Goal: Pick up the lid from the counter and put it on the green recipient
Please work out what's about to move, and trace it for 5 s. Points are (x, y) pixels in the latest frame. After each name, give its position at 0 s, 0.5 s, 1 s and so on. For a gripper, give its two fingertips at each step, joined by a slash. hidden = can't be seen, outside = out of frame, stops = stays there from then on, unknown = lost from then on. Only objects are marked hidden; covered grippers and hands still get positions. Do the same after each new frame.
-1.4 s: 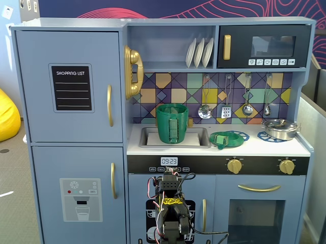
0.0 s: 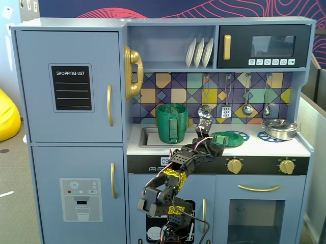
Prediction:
green round lid: (227, 139) (227, 139) (227, 139) (226, 130) (220, 111) (187, 100) (173, 100) (172, 103) (172, 106) stops
black robot gripper: (208, 143)/(223, 146) (215, 141)/(228, 144) (219, 140)/(229, 142) (219, 131)/(226, 132) (213, 113)/(221, 114) (184, 101)/(192, 101) (171, 100)/(179, 100) (170, 103)/(178, 103) (171, 107)/(179, 107) (171, 108)/(179, 108) (169, 107)/(184, 107)

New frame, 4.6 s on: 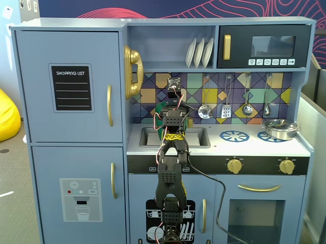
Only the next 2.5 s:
black robot gripper: (171, 108)/(179, 108) (168, 106)/(184, 106) (167, 113)/(181, 113) (168, 151)/(173, 151) (169, 166)/(173, 166) (170, 180)/(173, 180)

